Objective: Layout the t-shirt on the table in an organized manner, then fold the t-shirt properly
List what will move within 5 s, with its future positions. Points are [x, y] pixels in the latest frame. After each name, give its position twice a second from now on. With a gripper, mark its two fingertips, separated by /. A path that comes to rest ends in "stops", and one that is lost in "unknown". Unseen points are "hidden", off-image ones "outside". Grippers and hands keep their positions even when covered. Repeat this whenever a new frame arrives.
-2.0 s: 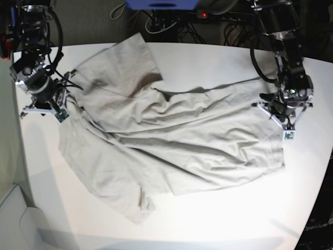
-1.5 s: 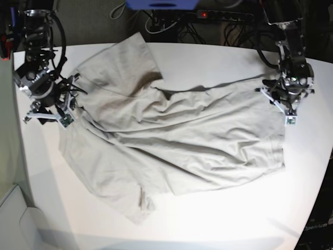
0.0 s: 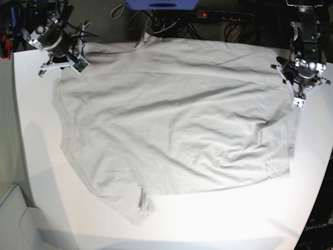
light grey t-shirt: [170, 120] [170, 120] [170, 120] [170, 120] [175, 120] [174, 120] [174, 120] [174, 120] [178, 121] [187, 122] [195, 121]
robot's left gripper: [299, 85]/[291, 82] [302, 121]/[294, 120] [292, 176]/[284, 176] [266, 168]/[259, 168] [292, 176]/[284, 176] [278, 162]/[271, 162] [284, 171]/[276, 170] [273, 156]/[264, 154] [286, 126]/[278, 125] [308, 128]/[301, 128] [312, 131]/[304, 131]
robot's right gripper: [83, 61]/[80, 64] [78, 97]/[75, 100] [77, 98]/[74, 101] [77, 99]/[74, 102] [73, 92]/[70, 95] [75, 94]/[71, 97] [77, 96]/[73, 99] [77, 96]/[73, 99] [77, 95]/[73, 98] [76, 90]/[73, 93] [83, 93]/[79, 96]

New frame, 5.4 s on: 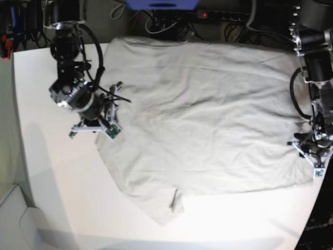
light grey t-shirt: [201, 121] [201, 121] [188, 124] [181, 124] [177, 124] [179, 127] stops
robot's left gripper: [310, 154]/[302, 153] [321, 137]/[313, 138] [307, 121]/[299, 122] [283, 80]/[274, 79] [284, 76]/[275, 76] [291, 97]/[283, 97] [303, 111]/[295, 111] [302, 151]/[294, 152] [284, 158]/[277, 159] [293, 185]/[286, 187] [297, 173]/[290, 175]
robot's right gripper: [115, 122]/[112, 126] [120, 135]/[117, 137] [103, 149]/[100, 151] [92, 150]/[89, 153] [76, 153]/[72, 155] [78, 140]/[75, 143] [91, 126]/[88, 128] [91, 125]/[88, 127] [89, 120]/[86, 122] [91, 109]/[88, 112] [99, 87]/[96, 90]

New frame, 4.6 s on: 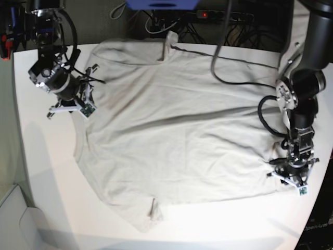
light grey t-shirt: [181, 129] [178, 127] [176, 125] [174, 123] [174, 123] [174, 123] [175, 124] stops
robot's left gripper: [292, 181]/[285, 183] [296, 169]/[289, 171] [298, 169]/[290, 171] [297, 169]/[289, 171] [298, 164]/[290, 166] [277, 162]/[269, 162] [277, 154]/[270, 154] [278, 166]/[271, 166] [284, 184]/[276, 185] [299, 147]/[290, 148] [311, 88]/[283, 88]
robot's right gripper: [92, 105]/[89, 108] [99, 87]/[96, 90] [90, 75]/[87, 77] [80, 76]/[77, 79] [75, 92]/[72, 95] [86, 145]/[82, 148] [90, 141]/[87, 143] [85, 150]/[82, 151] [77, 155]/[74, 156] [74, 143]/[71, 145] [77, 115]/[62, 122]

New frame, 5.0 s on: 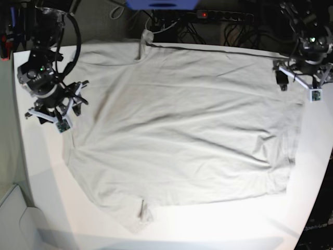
robot's left gripper: [311, 88]/[283, 88] [322, 55]/[297, 59] [322, 65]/[297, 70] [306, 71]/[298, 72] [302, 71]/[301, 72] stops
robot's right gripper: [77, 115]/[62, 122] [70, 106]/[54, 112] [71, 103]/[55, 109] [70, 103]/[54, 109] [66, 111]/[50, 117] [73, 94]/[56, 100] [81, 71]/[64, 76] [84, 59]/[68, 64] [88, 52]/[72, 57] [94, 51]/[78, 55] [90, 57]/[88, 57]

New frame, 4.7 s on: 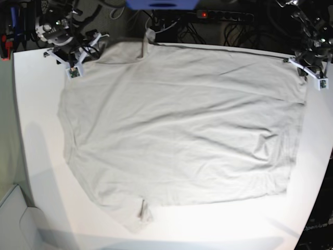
light grey t-shirt: [176, 127] [176, 127] [176, 127] [174, 133] [174, 140] [174, 146] [173, 149] [173, 151] stops
robot's left gripper: [301, 74]/[300, 74] [301, 73]/[300, 74] [306, 73]/[305, 73] [310, 79]/[309, 79] [310, 93]/[309, 93] [309, 108]/[308, 108] [306, 122]/[305, 122] [303, 121]/[303, 121] [304, 129]/[303, 129] [313, 129]/[295, 132] [320, 105]/[296, 114]
robot's right gripper: [96, 55]/[82, 58] [86, 55]/[85, 56] [78, 68]/[77, 68] [67, 87]/[66, 87] [65, 110]/[63, 111] [77, 127]/[75, 128] [83, 135]/[82, 136] [85, 141]/[84, 141] [85, 146]/[84, 146] [88, 142]/[71, 149] [91, 115]/[73, 124]

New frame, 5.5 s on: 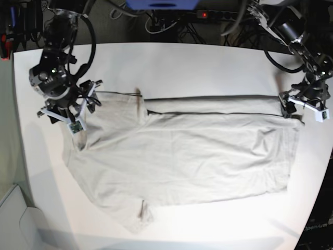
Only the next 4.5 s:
robot's left gripper: [308, 108]/[285, 116] [300, 109]/[294, 111] [297, 110]/[296, 111] [297, 111]/[296, 111] [298, 111]/[297, 111] [298, 111]/[297, 111] [298, 110]/[297, 111] stops
robot's right gripper: [92, 111]/[74, 119] [95, 99]/[77, 108] [104, 96]/[86, 104] [107, 96]/[99, 99] [91, 114]/[90, 115] [116, 157]/[114, 158] [127, 175]/[126, 176] [111, 176]/[95, 185] [73, 122]/[57, 128] [71, 114]/[56, 120]

